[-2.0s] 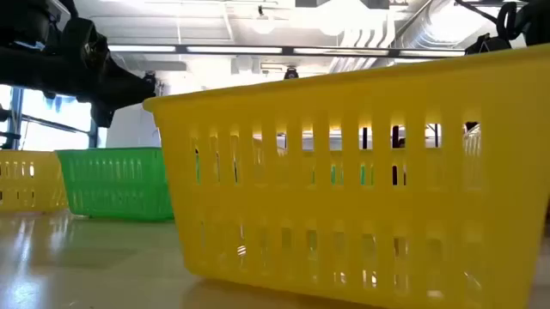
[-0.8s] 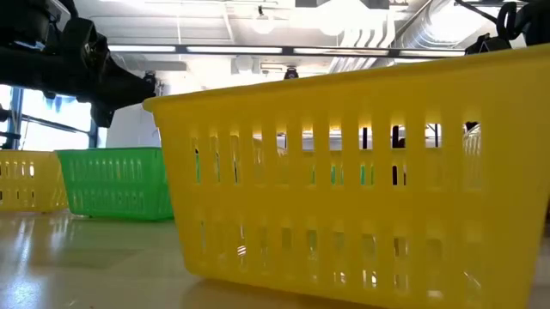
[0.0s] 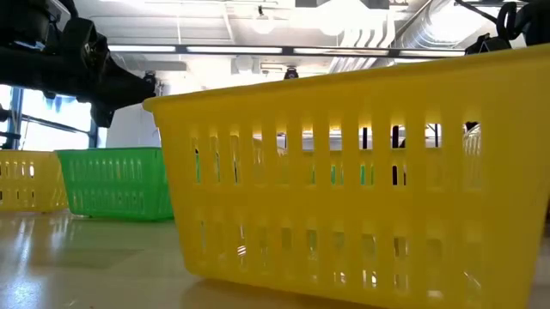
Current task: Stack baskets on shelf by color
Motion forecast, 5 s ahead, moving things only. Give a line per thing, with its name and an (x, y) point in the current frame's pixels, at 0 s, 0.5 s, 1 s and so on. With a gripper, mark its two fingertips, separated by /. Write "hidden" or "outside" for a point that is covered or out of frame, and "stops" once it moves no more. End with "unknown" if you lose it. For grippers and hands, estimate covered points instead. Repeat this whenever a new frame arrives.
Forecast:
robot's left gripper: (155, 96)/(155, 90) (156, 97)/(156, 91) (156, 94)/(157, 86) (156, 92)/(156, 82) (158, 49)/(154, 30) (173, 1)/outside (194, 5)/outside (168, 43)/(152, 20) (133, 91)/(107, 72) (116, 142)/(87, 134) (103, 176)/(77, 173)

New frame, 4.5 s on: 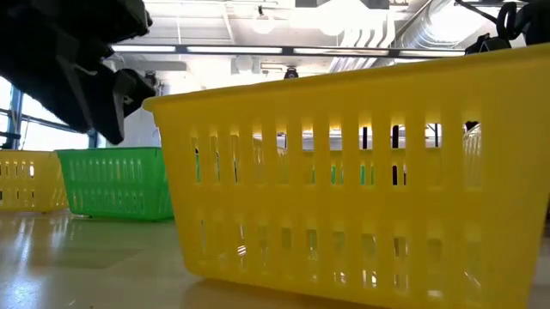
green plastic basket: (127, 183) (131, 173) (134, 162) (137, 152) (159, 126) (207, 95) (238, 105) hidden hidden hidden hidden
robot's left gripper: (116, 142)/(87, 134) (103, 176)/(77, 173) (96, 168)/(94, 168) (110, 127)/(110, 126) (127, 97)/(127, 97) (183, 65)/(183, 65) (223, 79)/(223, 79) (226, 101)/(226, 101) (224, 127)/(224, 127) (220, 145)/(219, 146) (216, 148)/(216, 148)

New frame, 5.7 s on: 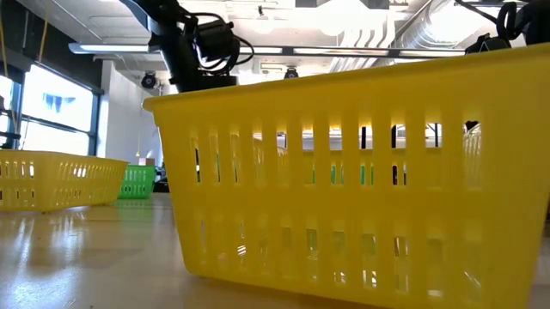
robot's left gripper: (218, 147)/(216, 149) (218, 145)/(216, 149) (232, 121)/(231, 125) (240, 72)/(242, 70) (227, 58)/(226, 52) (212, 48)/(208, 37) (205, 40)/(198, 25) (178, 46)/(171, 38) (154, 36)/(150, 27) (133, 50)/(127, 40) (122, 55)/(113, 43)
robot's right gripper: (419, 113)/(418, 121) (419, 113)/(418, 121) (419, 113)/(418, 121) (419, 113)/(418, 121) (418, 112)/(418, 121) (418, 111)/(418, 121) (419, 66)/(416, 81) (433, 23)/(429, 39) (425, 13)/(420, 30) outside/(415, 19) outside/(471, 17)

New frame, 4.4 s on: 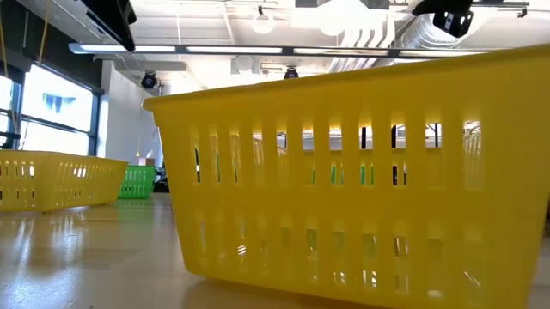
robot's left gripper: (134, 49)/(128, 40) (123, 54)/(114, 41) stops
robot's right gripper: outside/(414, 19) outside/(452, 19) outside outside outside outside outside outside outside outside outside

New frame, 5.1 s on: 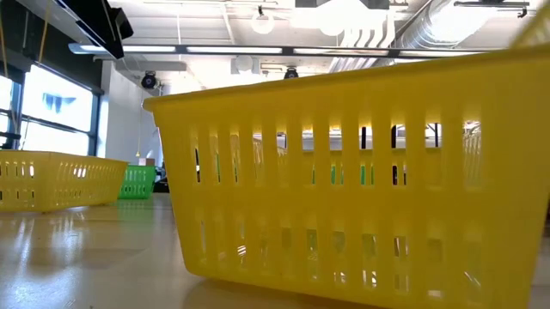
yellow plastic basket: (547, 36) (427, 30) (351, 55) (318, 97) hidden hidden hidden hidden hidden hidden hidden
robot's left gripper: (121, 56)/(112, 44) (126, 58)/(119, 47) (135, 61)/(133, 52) (141, 66)/(141, 58) (146, 72)/(148, 65) (146, 76)/(149, 70) (146, 77)/(150, 71) (146, 77)/(149, 71) (146, 77)/(150, 70) (158, 61)/(162, 52) (158, 59)/(158, 49)
robot's right gripper: outside outside (327, 47)/(327, 47) (308, 85)/(308, 85) (297, 108)/(297, 108) (291, 140)/(291, 140) (289, 158)/(289, 158) (287, 161)/(287, 161) (283, 161)/(283, 159) (285, 134)/(288, 133) (292, 98)/(296, 100)

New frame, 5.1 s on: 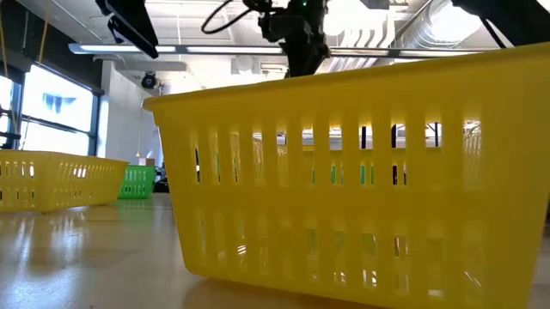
robot's left gripper: (157, 57)/(156, 46) (154, 52)/(151, 39) (155, 52)/(151, 39) (148, 55)/(144, 44) stops
robot's right gripper: (295, 94)/(300, 96) (297, 77)/(302, 78) (295, 63)/(300, 63) (333, 75)/(335, 73) (410, 74)/(409, 74) (480, 79)/(475, 85) (538, 58)/(519, 70) outside outside outside outside/(543, 163)

